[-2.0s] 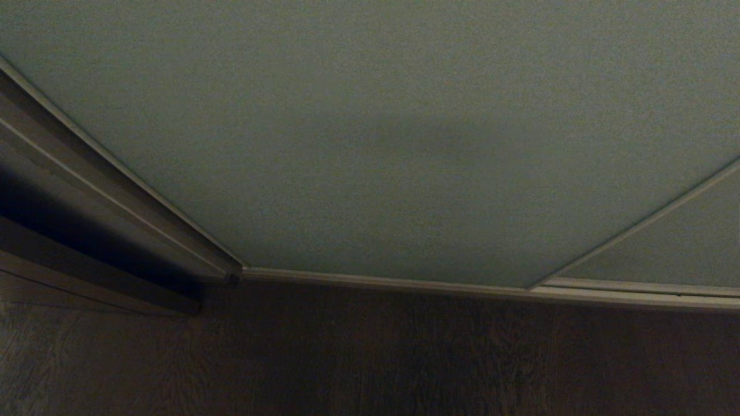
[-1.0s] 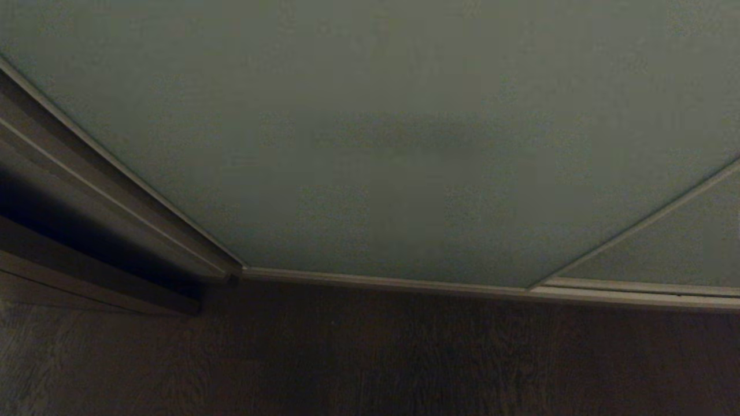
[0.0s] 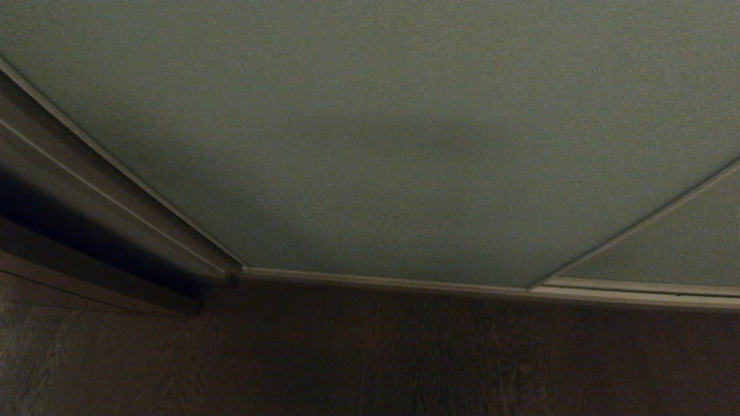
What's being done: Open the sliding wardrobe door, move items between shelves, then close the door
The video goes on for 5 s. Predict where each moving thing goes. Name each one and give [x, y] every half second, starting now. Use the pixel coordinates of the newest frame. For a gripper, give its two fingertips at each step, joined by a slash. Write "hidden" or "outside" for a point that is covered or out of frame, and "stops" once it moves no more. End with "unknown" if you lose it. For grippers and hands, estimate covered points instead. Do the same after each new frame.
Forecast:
frosted sliding wardrobe door: [387, 127] [387, 127] [387, 127] [387, 127] [388, 127] [392, 127] [415, 129] [440, 131] [462, 134] [510, 140] [564, 146]

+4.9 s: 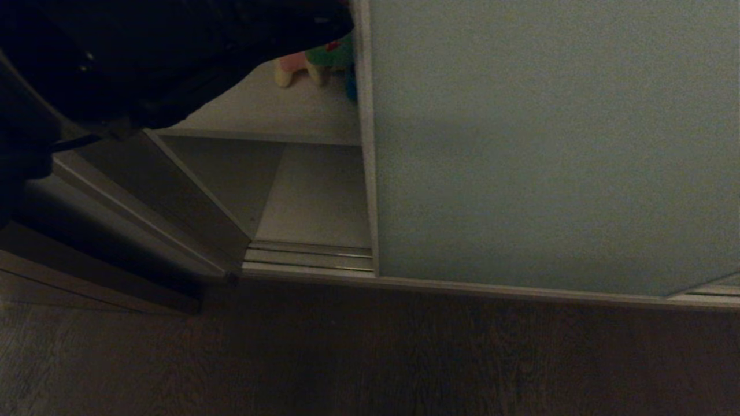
frosted sliding wardrobe door: [556, 144] [605, 162] [630, 193] [655, 224] [675, 248] [684, 260] [687, 264] [688, 266] [688, 271] [689, 289] [687, 289]
blue koala plush with pink shirt: [397, 72] [397, 72] [397, 72] [397, 72] [397, 72] [397, 72] [397, 72] [397, 72] [397, 76] [400, 90] [400, 93]
robot's left gripper: outside [255, 10]/[256, 10] [138, 95]/[140, 95] [121, 46]/[122, 46] [214, 5]/[239, 4] [260, 13]/[318, 11] [287, 41]/[354, 43] [300, 55]/[368, 57] [299, 38]/[369, 36] [301, 31]/[374, 29] [310, 42]/[383, 39]

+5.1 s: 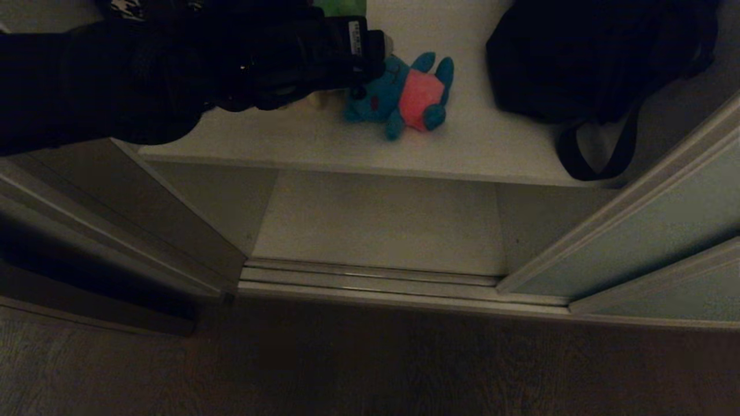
frosted sliding wardrobe door: [687, 289] [684, 288] [683, 287] [683, 287] [683, 287] [683, 287] [683, 287] [683, 287] [683, 283] [680, 258] [680, 258]
green frog plush toy: [338, 40] [339, 37] [347, 35] [331, 22] [298, 20] [266, 34] [220, 53] [198, 54] [197, 52] [198, 56] [184, 68]
blue koala plush with pink shirt: [400, 94] [411, 88] [415, 86] [415, 86] [415, 86] [415, 86] [415, 86] [415, 86] [414, 83] [410, 65] [410, 65]
robot's left gripper: [313, 45]/[385, 43] [327, 66]/[392, 63] [343, 62]/[374, 61] [344, 42]/[345, 41] [312, 14]/[314, 14] [260, 46]/[263, 46] [219, 79]/[221, 79] [210, 79]/[212, 79] [206, 75]/[209, 75] [206, 79]/[208, 79] [188, 97]/[191, 97]

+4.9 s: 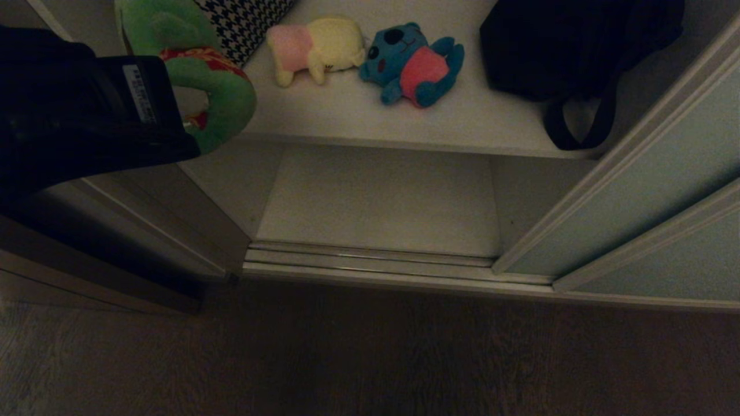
frosted sliding wardrobe door: [680, 258] [680, 258] [680, 258] [680, 258] [683, 255] [687, 249] stops
green frog plush toy: [188, 65] [167, 80] [112, 131] [45, 205] [74, 242] [129, 288] [173, 299] [213, 266] [251, 227] [285, 193] [301, 181]
blue koala plush with pink shirt: [410, 65] [410, 65] [410, 65] [410, 65] [418, 31] [425, 4] [430, 0] stops
robot's left gripper: [194, 95]/[197, 95] [174, 109]/[176, 109] [119, 168]/[122, 168] [28, 237]/[31, 237] [50, 280]/[53, 280] [107, 331]/[109, 332] [149, 340]/[151, 340] [214, 303]/[216, 304] [263, 255]/[265, 255] [290, 225]/[292, 225] [313, 212]/[314, 212]

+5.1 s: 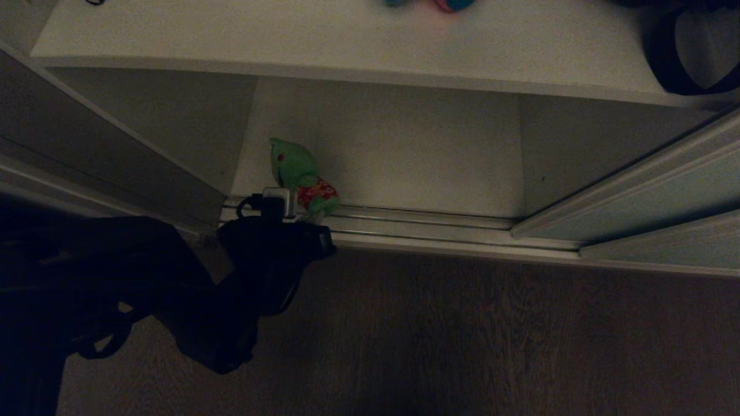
green frog plush toy: [303, 179] [298, 170] [288, 156] [294, 156] [313, 142] [297, 153] [299, 151] [302, 148] [303, 148] [303, 148] [308, 163]
robot's left gripper: [315, 210]/[316, 210] [313, 195]/[314, 195] [308, 181]/[309, 181] [306, 181]/[310, 181] [292, 176]/[320, 173] [277, 184]/[318, 180] [262, 206]/[299, 205] [162, 204]/[164, 204] [17, 206]/[18, 206] outside [46, 201]/[47, 202]

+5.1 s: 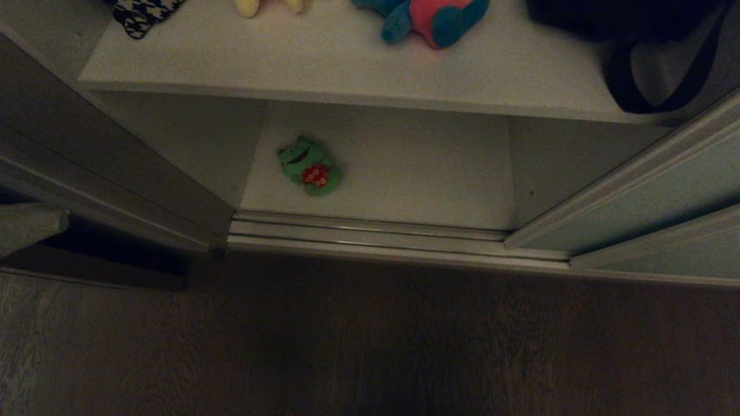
frosted sliding wardrobe door: [686, 251] [682, 255] [681, 257] [683, 279] [686, 300] stops
green frog plush toy: [309, 165] [315, 186] [317, 194] [316, 206] [316, 216] stops
blue koala plush with pink shirt: [424, 6] [417, 35] [414, 49] [417, 66] [421, 82] stops
robot's left gripper: [54, 208]/[56, 209] [128, 211]/[129, 211] [114, 143]/[115, 143] [145, 143]/[146, 143] [162, 113]/[164, 113] [284, 82]/[286, 82] [352, 94]/[397, 101] [371, 128]/[427, 145] [380, 111]/[439, 134] [377, 109]/[437, 134] [383, 108]/[411, 119]

